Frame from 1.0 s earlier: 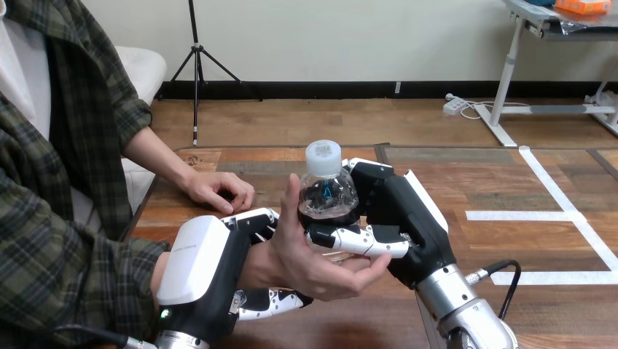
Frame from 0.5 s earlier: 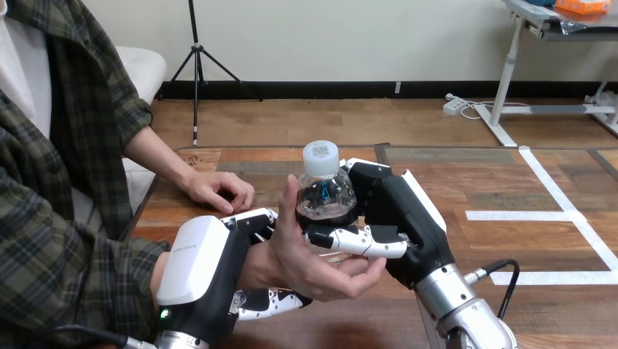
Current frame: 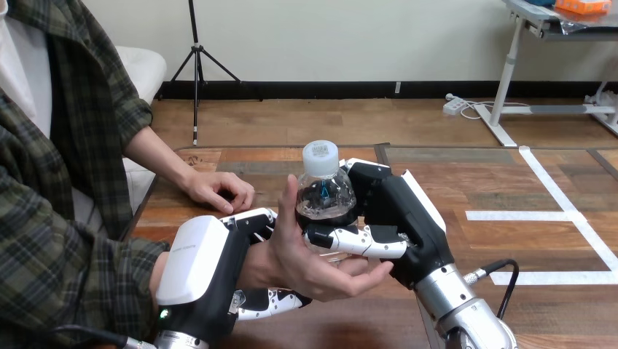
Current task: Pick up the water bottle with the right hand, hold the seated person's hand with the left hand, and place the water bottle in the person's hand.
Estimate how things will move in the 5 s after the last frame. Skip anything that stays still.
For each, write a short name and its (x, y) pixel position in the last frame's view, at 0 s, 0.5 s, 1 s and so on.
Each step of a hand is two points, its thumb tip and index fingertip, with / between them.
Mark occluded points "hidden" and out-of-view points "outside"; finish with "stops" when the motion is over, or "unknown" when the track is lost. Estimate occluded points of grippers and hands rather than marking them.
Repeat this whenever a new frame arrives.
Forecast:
clear water bottle with white cap: (324, 206) (323, 205) (320, 204) (320, 205) (321, 207) (321, 209) (322, 210) (319, 212) (301, 213) (278, 214) (256, 214)
left robot hand: (310, 298)/(276, 219) (309, 298)/(276, 218) (310, 299)/(277, 213) (312, 300)/(280, 205) (311, 299)/(283, 193) (311, 299)/(286, 182) (319, 303)/(293, 169) (329, 294)/(294, 153) (332, 281)/(292, 149) (334, 266)/(290, 148) (336, 252)/(287, 147)
right robot hand: (305, 233)/(318, 174) (303, 233)/(316, 171) (300, 235)/(313, 160) (299, 234)/(313, 147) (300, 232)/(316, 139) (302, 230)/(319, 131) (301, 229)/(318, 130) (299, 229)/(318, 130) (309, 219)/(327, 129) (322, 207)/(338, 127) (335, 194)/(349, 125)
person's right hand: (292, 175)/(392, 264) (290, 174)/(400, 277) (287, 176)/(399, 281) (290, 177)/(392, 277) (292, 182)/(380, 270) (294, 187)/(367, 262) (297, 190)/(356, 256) (301, 199)/(349, 254) (287, 203)/(330, 245) (268, 206)/(307, 235) (250, 208)/(285, 225)

